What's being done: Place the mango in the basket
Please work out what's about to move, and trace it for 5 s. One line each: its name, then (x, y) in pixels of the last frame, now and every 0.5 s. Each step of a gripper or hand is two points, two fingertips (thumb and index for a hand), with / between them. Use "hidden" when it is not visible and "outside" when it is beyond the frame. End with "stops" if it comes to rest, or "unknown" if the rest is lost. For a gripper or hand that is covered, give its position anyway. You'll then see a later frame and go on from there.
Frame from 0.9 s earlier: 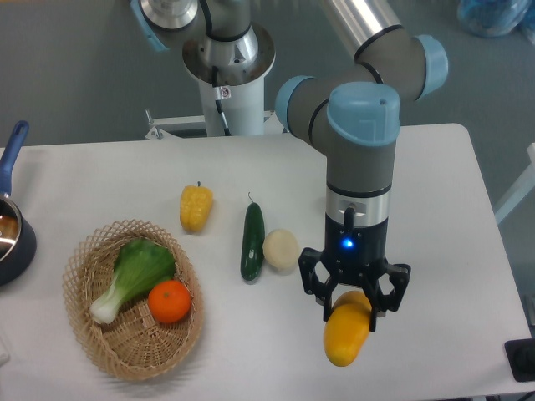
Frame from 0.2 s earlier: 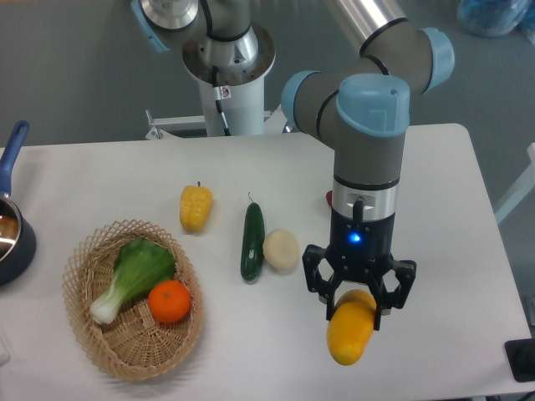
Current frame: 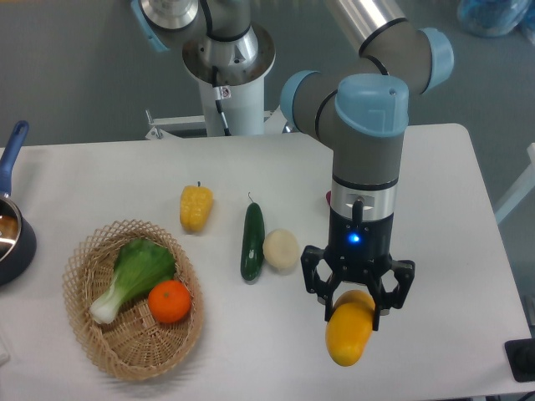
yellow mango: (349, 327) (339, 334) (250, 348) (180, 341) (139, 335) (132, 336) (134, 337) (137, 340) (139, 335) (140, 335) (150, 347)
wicker basket: (133, 299) (133, 299) (133, 299) (133, 299) (133, 299) (133, 299) (134, 298) (135, 297) (134, 298) (134, 298) (165, 310)
green bok choy: (135, 277) (135, 277) (135, 277) (135, 277) (135, 277) (135, 277) (134, 275) (134, 275) (135, 274) (135, 274) (177, 286)
orange fruit: (170, 302) (170, 302) (170, 302) (170, 302) (170, 302) (170, 301) (171, 295) (171, 294) (171, 295) (170, 296) (194, 326)
human hand: outside outside outside outside outside outside outside outside outside (205, 359)/(188, 341) (195, 382)/(181, 369)
gripper: (366, 320)/(359, 319) (359, 324)/(352, 324) (267, 343)/(260, 341) (191, 338)/(186, 335) (166, 330)/(162, 327) (155, 337)/(151, 333) (156, 337)/(153, 333) (170, 348)/(140, 318) (176, 351)/(142, 322) (355, 322)/(303, 307) (393, 222)/(342, 198)

